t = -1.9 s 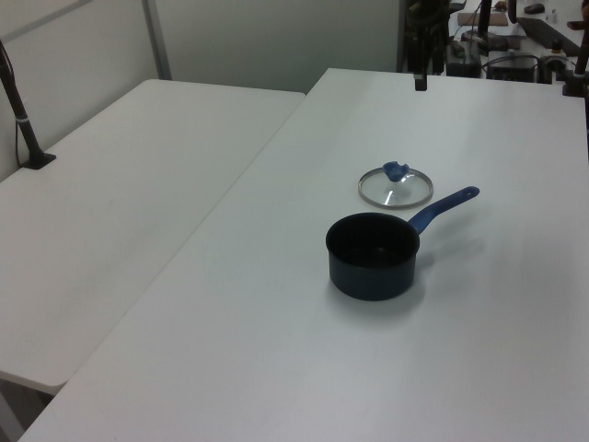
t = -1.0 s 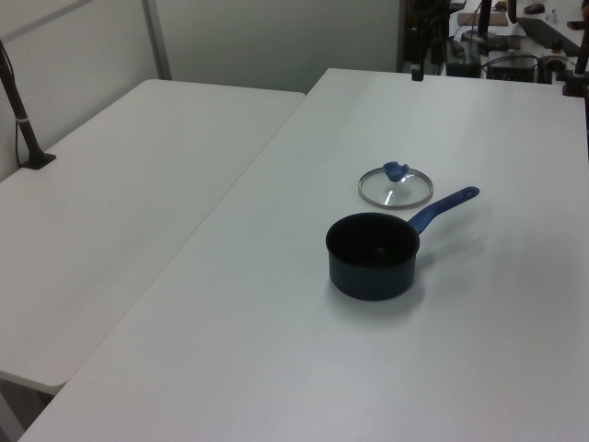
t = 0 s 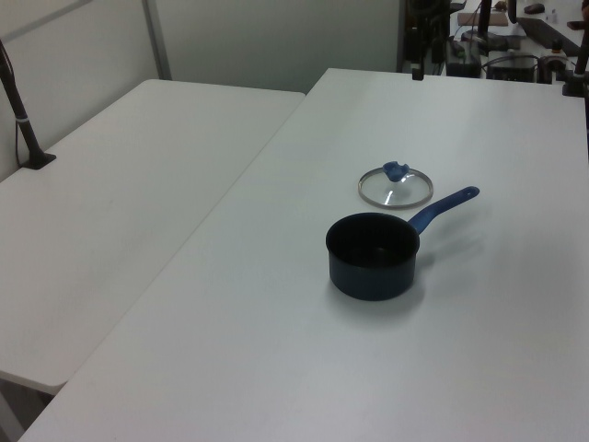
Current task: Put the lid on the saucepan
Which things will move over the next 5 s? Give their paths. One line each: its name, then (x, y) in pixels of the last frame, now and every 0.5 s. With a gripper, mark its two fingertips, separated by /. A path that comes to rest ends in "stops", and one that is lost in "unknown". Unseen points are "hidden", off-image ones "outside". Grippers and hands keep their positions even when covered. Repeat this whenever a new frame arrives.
glass lid with blue knob: (396, 186) (396, 186) (396, 186) (396, 186) (396, 186) (396, 185) (396, 185) (396, 185) (395, 184) (395, 162) (400, 134)
gripper: (437, 64)/(419, 80) (422, 86)/(404, 103) (408, 119)/(390, 137) (411, 141)/(394, 160) (409, 154)/(394, 173) (406, 161)/(392, 178) (407, 161)/(390, 179) (405, 166)/(392, 181) (403, 168)/(393, 180) (404, 149)/(393, 161) (409, 117)/(397, 128)

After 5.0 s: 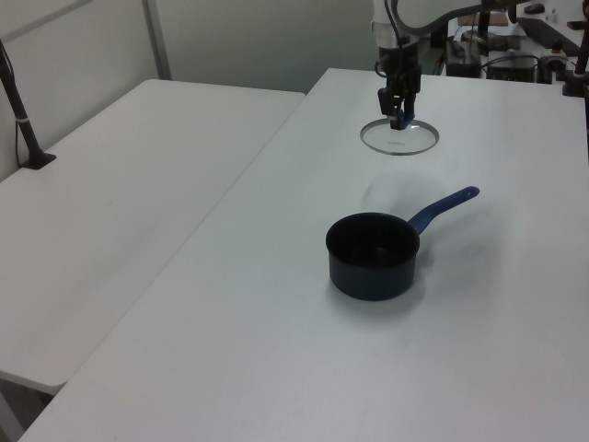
glass lid with blue knob: (399, 134) (402, 130) (396, 133) (381, 172) (368, 203) (366, 218) (370, 234) (371, 238) stops
gripper: (409, 117)/(397, 129) (410, 112)/(398, 124) (406, 114)/(392, 126) (388, 149)/(376, 164) (379, 182)/(366, 199) (375, 194)/(362, 212) (377, 211)/(366, 231) (378, 215)/(368, 235) (380, 210)/(364, 240) (379, 201)/(361, 231) (393, 139)/(374, 164)

